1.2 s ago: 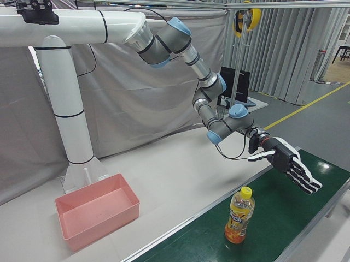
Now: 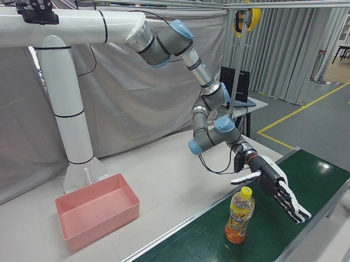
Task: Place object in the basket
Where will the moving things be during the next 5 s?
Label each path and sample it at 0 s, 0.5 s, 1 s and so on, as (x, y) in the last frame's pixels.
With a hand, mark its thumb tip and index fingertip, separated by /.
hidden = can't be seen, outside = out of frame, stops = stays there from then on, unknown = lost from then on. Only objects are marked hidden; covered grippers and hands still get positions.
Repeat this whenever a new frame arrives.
tea bottle with yellow cap: (240, 216) (240, 216) (239, 217) (238, 217) (230, 213) (215, 204) (176, 197) (114, 191) (110, 192) (107, 193) (112, 198)
five-fingered robot hand: (231, 182)/(310, 216) (219, 191)/(294, 229) (220, 199)/(275, 228) (220, 207)/(256, 227) (214, 207)/(234, 220) (199, 198)/(211, 208) (161, 190)/(168, 198) (101, 180)/(104, 192) (98, 181)/(99, 195) (95, 182)/(95, 197) (96, 182)/(98, 214)

